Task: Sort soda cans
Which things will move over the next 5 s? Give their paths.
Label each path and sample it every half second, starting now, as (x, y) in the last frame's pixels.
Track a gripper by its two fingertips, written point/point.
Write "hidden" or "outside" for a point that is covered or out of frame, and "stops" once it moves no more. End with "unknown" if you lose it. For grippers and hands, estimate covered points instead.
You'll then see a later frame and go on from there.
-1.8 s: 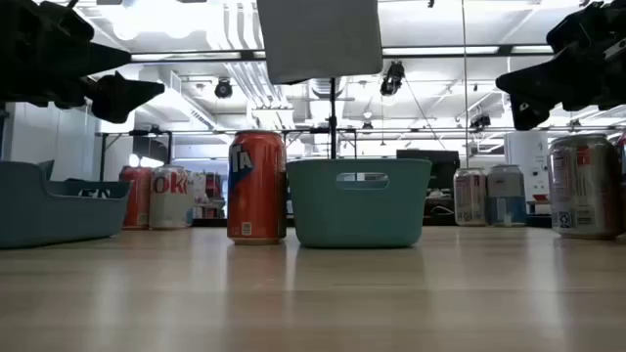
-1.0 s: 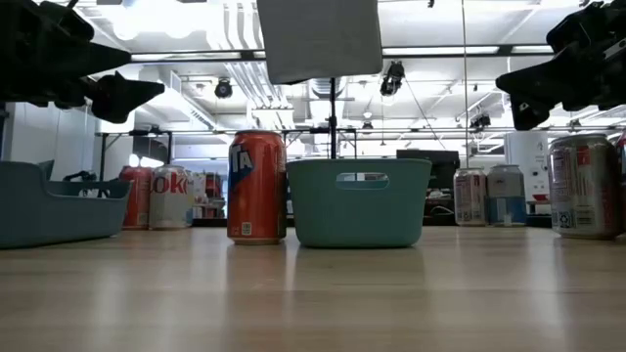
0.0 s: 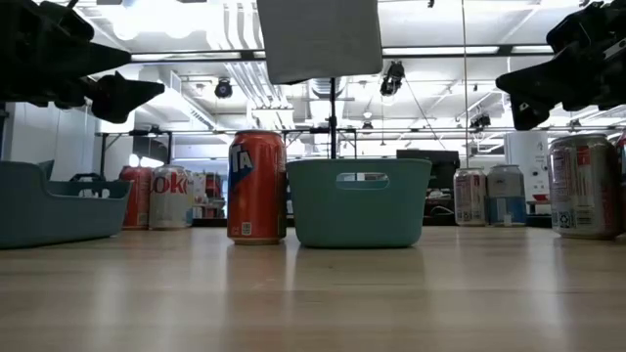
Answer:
silver Diet Coke can: (585, 186) (585, 186) (585, 186) (585, 186) (585, 186) (585, 186) (547, 169) (442, 110) (384, 76) (355, 102) (361, 147)
right gripper: (496, 81)/(503, 88) (495, 68)/(499, 85) (494, 56)/(494, 81) (516, 82)/(515, 98) (556, 141)/(564, 138) (576, 164)/(584, 156) (546, 153)/(552, 146) (445, 95)/(451, 90) (390, 59)/(401, 59) (365, 87)/(378, 85) (372, 138)/(379, 132)

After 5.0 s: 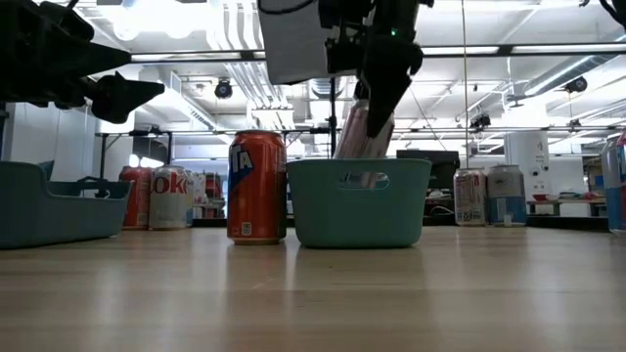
silver Diet Coke can: (361, 147) (367, 159) (371, 172) (374, 181) (366, 187) stops
left gripper: (131, 57)/(164, 88) (131, 57)/(164, 88) (131, 57)/(164, 88) (131, 57)/(164, 88) (131, 57)/(164, 88) (131, 57)/(164, 88) (131, 41)/(164, 77) (129, 20)/(164, 62) (128, 10)/(163, 53) (129, 3)/(163, 44) (132, 0)/(166, 42)
right gripper: (372, 138)/(379, 132) (376, 149)/(381, 143) (380, 161)/(384, 155) (381, 169)/(384, 163) (377, 170)/(380, 163) (375, 150)/(377, 141) (423, 84)/(426, 76) (471, 31)/(476, 25) outside outside outside

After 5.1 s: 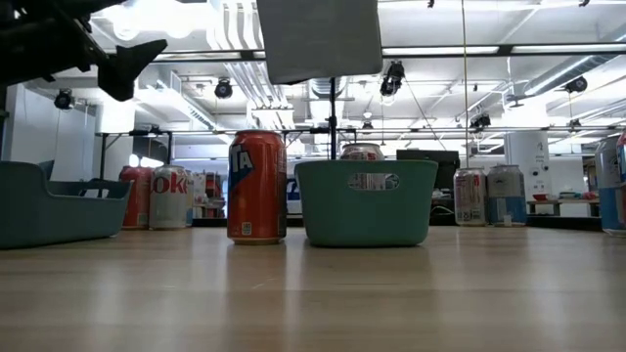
silver Diet Coke can: hidden hidden hidden hidden (426, 66) (399, 95) (379, 135) (384, 169) (382, 185) (376, 185) (375, 185)
left gripper: (133, 0)/(167, 43) (150, 2)/(176, 53) (158, 0)/(182, 51) (182, 0)/(203, 37) (206, 0)/(224, 22) (239, 0)/(253, 13) (245, 0)/(258, 4) (237, 0)/(250, 0) (235, 0)/(248, 0) (237, 0)/(251, 1) (242, 0)/(255, 8)
right gripper: outside outside outside outside (436, 43)/(443, 47) (406, 72)/(416, 76) (381, 115)/(393, 116) (383, 151)/(394, 148) (380, 167)/(393, 163) (374, 145)/(391, 149) (387, 145)/(400, 151)

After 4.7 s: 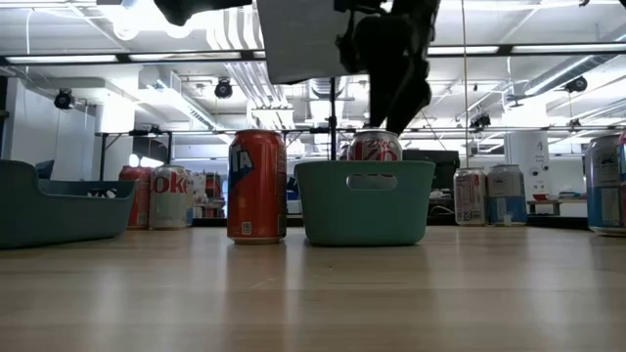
silver Diet Coke can: (375, 185) (375, 185) (370, 185) (349, 185) (332, 185) (323, 185) stops
green plastic basket: (365, 203) (365, 203) (365, 203) (363, 203) (360, 203) (352, 203) (350, 203) (350, 203) (349, 203) (346, 203) (343, 204)
left gripper: (239, 0)/(252, 2) (244, 0)/(257, 12) (248, 0)/(261, 21) (248, 0)/(261, 24) (248, 0)/(261, 25) (248, 0)/(261, 26) (247, 0)/(260, 27) (247, 0)/(259, 29) (246, 0)/(259, 29) stops
right gripper: (374, 128)/(392, 138) (395, 156)/(406, 159) (408, 181)/(412, 178) (381, 192)/(387, 188) (360, 202)/(368, 198) (347, 207)/(360, 203) (342, 199)/(361, 198) (333, 188)/(360, 192) (327, 205)/(351, 203) (326, 212)/(348, 208) (327, 211)/(349, 208)

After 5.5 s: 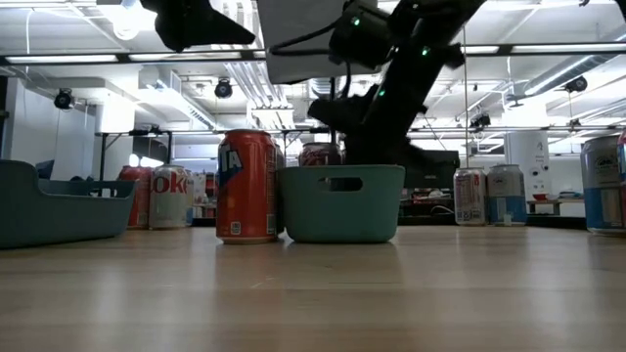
silver Diet Coke can: (171, 198) (171, 198) (171, 198) (171, 198) (171, 198) (172, 198) (174, 197) (181, 197) (187, 197) (194, 191) (201, 176)
left gripper: (241, 0)/(255, 39) (232, 52)/(225, 76) (224, 104)/(195, 113) (211, 141)/(176, 141) (197, 160)/(166, 154) (190, 179)/(158, 170) (189, 189)/(156, 180) (198, 193)/(164, 181) (206, 196)/(172, 182) (212, 192)/(179, 177) (213, 177)/(185, 164)
right gripper: (330, 208)/(351, 206) (374, 135)/(387, 148) (418, 62)/(422, 90) (431, 54)/(430, 84) (415, 88)/(416, 110) (408, 90)/(411, 114) (407, 90)/(411, 115) (410, 92)/(414, 117) (413, 95)/(416, 119) stops

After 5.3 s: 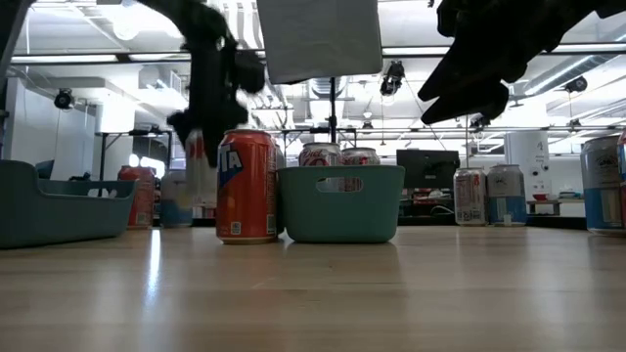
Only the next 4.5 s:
silver Diet Coke can: (205, 167) (258, 135) (311, 102) (321, 109) (328, 141) (355, 173) (359, 188) (359, 190) (354, 187) (346, 183)
left gripper: (214, 167)/(188, 155) (265, 134)/(243, 124) (316, 101)/(298, 92) (327, 109)/(311, 101) (334, 138)/(316, 130) (334, 144)/(315, 143) (333, 135)/(316, 137) (327, 63)/(312, 76) outside outside
right gripper: (419, 97)/(422, 121) (441, 92)/(442, 116) (464, 87)/(462, 111) (475, 88)/(471, 110) (472, 110)/(471, 131) (470, 119)/(469, 138) (455, 122)/(460, 136) (435, 159)/(433, 166) (408, 181)/(405, 182) (377, 188)/(378, 186)

